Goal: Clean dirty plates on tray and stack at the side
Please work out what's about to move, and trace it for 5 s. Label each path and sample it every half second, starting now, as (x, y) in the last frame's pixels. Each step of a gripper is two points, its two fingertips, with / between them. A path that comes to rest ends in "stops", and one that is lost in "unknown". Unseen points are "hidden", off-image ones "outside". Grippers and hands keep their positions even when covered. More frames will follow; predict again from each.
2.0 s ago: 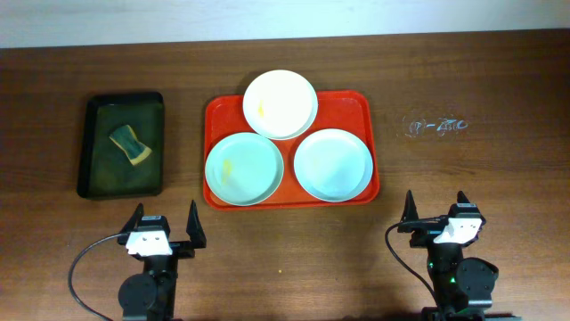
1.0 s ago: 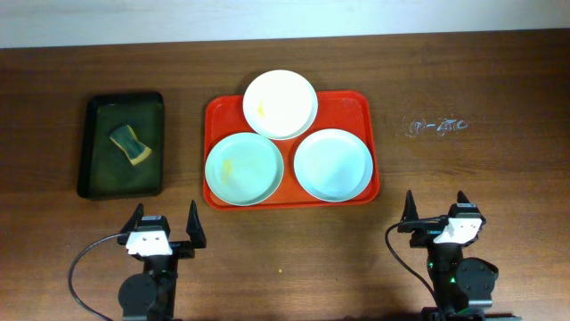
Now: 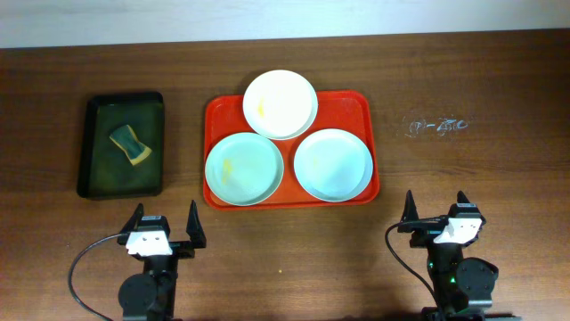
green and yellow sponge: (130, 144) (130, 144) (130, 144) (130, 144) (130, 144) (130, 144) (131, 145) (132, 145) (124, 135) (110, 118) (160, 108)
robot's left gripper: (143, 205)/(191, 202) (143, 205)/(191, 202) (142, 202)/(190, 199) (100, 168)/(170, 176) (78, 86)/(130, 74) (90, 144)/(123, 116) (116, 152)/(139, 132) (123, 156)/(150, 129) (145, 143)/(145, 143) (111, 114)/(111, 114) (164, 102)/(164, 102)

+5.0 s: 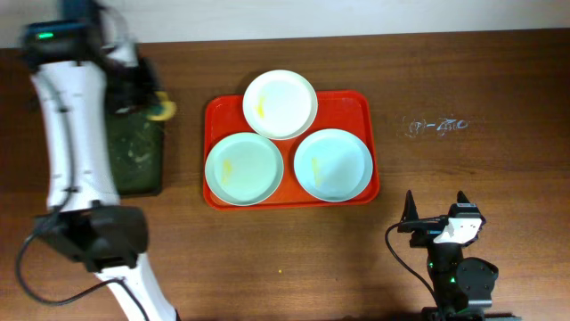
green and yellow sponge: (160, 108) (242, 177) stops
robot's left gripper: (164, 102)/(164, 102) (246, 177)/(251, 177) (166, 143)/(209, 128) (132, 160)/(171, 138) (132, 158)/(171, 136) (132, 155)/(171, 133) (132, 152)/(171, 130) (131, 153)/(172, 129) (196, 161)/(209, 154) (233, 178)/(250, 171) (233, 181)/(248, 175)
robot's right gripper: (410, 192)/(457, 191) (410, 192)/(457, 191) (410, 192)/(457, 191) (434, 238)/(477, 197) (374, 89)/(403, 74) (262, 179)/(284, 170) (262, 145)/(284, 136) (274, 164)/(287, 159) stops

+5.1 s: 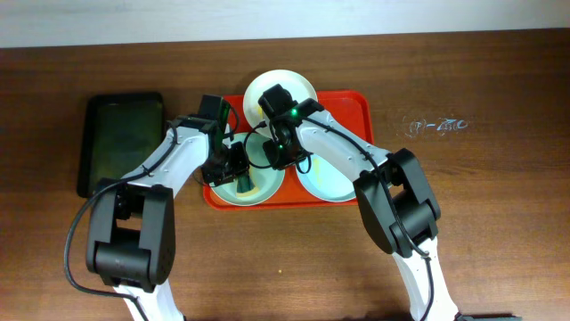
green and yellow sponge: (243, 177) (246, 176) (243, 162) (240, 165) (234, 172) (226, 183) (222, 179) (173, 177) (117, 185) stops
pale green plate: (246, 169) (245, 168) (244, 165) (245, 167) (244, 168) (242, 169) (243, 170) (253, 154) (269, 112) (256, 124) (363, 109)
robot's left gripper: (235, 179)/(248, 174) (245, 175)/(245, 175) (246, 148)/(246, 148) (226, 162)/(226, 162) (231, 162)/(231, 162) (206, 160)/(206, 160) (225, 181)/(225, 181) (163, 144)/(163, 144) (106, 176)/(106, 176) stops
robot's right gripper: (279, 164)/(285, 161) (278, 164)/(285, 161) (278, 163)/(284, 161) (278, 164)/(284, 161) (277, 164)/(283, 161) (276, 165)/(282, 163) (276, 165)/(281, 163) (282, 149)/(283, 148) (276, 100)/(277, 100) (265, 110)/(266, 110) (402, 104)/(402, 104)

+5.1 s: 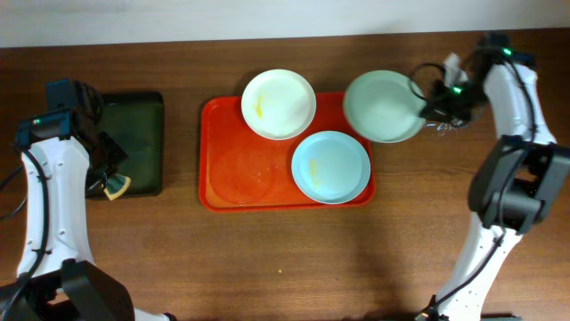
green and yellow sponge: (117, 185) (116, 183) (115, 181) (115, 181) (122, 182) (160, 164) (212, 155) (249, 160) (241, 157) (234, 154) (224, 151)
pale green plate: (385, 106) (413, 117) stops
white plate: (278, 104) (278, 104) (278, 104) (265, 112) (251, 128) (241, 146) (245, 155) (255, 155) (253, 155) stops
robot's left gripper: (105, 177)/(105, 177) (104, 174)/(104, 174) (103, 172)/(103, 172) (103, 172)/(103, 172) (112, 169)/(112, 169) (136, 156)/(136, 156) (221, 145)/(221, 145) (251, 151)/(251, 151) (218, 148)/(218, 148) (226, 171)/(226, 171) (236, 145)/(236, 145)
robot's right gripper: (426, 114)/(426, 114) (440, 109)/(465, 127) (301, 94)/(335, 95) (300, 111)/(306, 111) (265, 137)/(292, 134) (276, 139)/(277, 139) (275, 151)/(277, 150) (287, 149)/(291, 149) stops

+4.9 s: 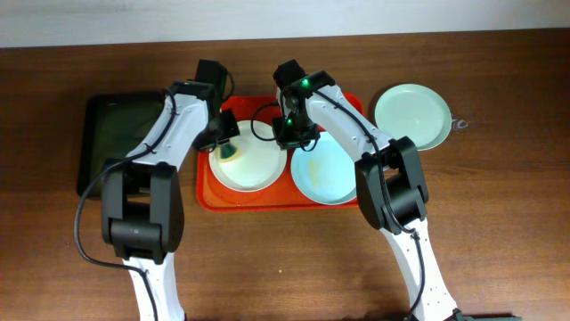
green and yellow sponge: (228, 152) (209, 149) (191, 146) (163, 157) (159, 160) (159, 160) (159, 160) (159, 159) stops
white plate: (248, 156) (260, 139) (273, 121) (290, 95) (292, 111) (396, 97) (410, 112) stops
robot's left gripper: (226, 142)/(226, 142) (216, 159)/(216, 159) (183, 133)/(183, 133) (149, 146)/(149, 146) (148, 150)/(148, 150) (148, 149)/(148, 149) (148, 149)/(148, 149) (148, 149)/(148, 149) (148, 147)/(148, 147) stops
robot's right gripper: (283, 148)/(288, 147) (283, 148)/(287, 147) (305, 105)/(305, 105) (310, 66)/(310, 66) (306, 88)/(306, 88) (448, 105)/(448, 105) (418, 108)/(440, 120) (349, 131)/(376, 125) (350, 148)/(370, 141) (340, 145)/(360, 135) (342, 163)/(362, 152)

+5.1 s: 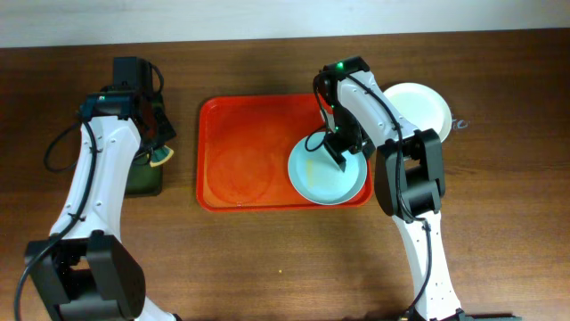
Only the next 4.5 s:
green and yellow sponge: (161, 155) (163, 155) (163, 155) (165, 155) (170, 153) (189, 151) (250, 151) (238, 152) (233, 162) (214, 165)
light blue plate: (327, 168) (321, 168) (309, 165) (295, 162) (287, 159) (279, 157) (260, 157) stops
robot's left gripper: (151, 143)/(151, 143) (153, 143)/(153, 143) (153, 143)/(153, 143) (156, 143)/(156, 143) (158, 143)/(158, 143) (174, 134)/(174, 134) (266, 145)/(266, 145) (226, 160)/(226, 160) (244, 156)/(244, 156) (207, 161)/(207, 161)
robot's right gripper: (343, 172)/(366, 160) (331, 167)/(355, 158) (341, 166)/(356, 162) (320, 147)/(324, 147) (319, 157)/(332, 157) (310, 154)/(310, 154) (295, 156)/(295, 156) stops

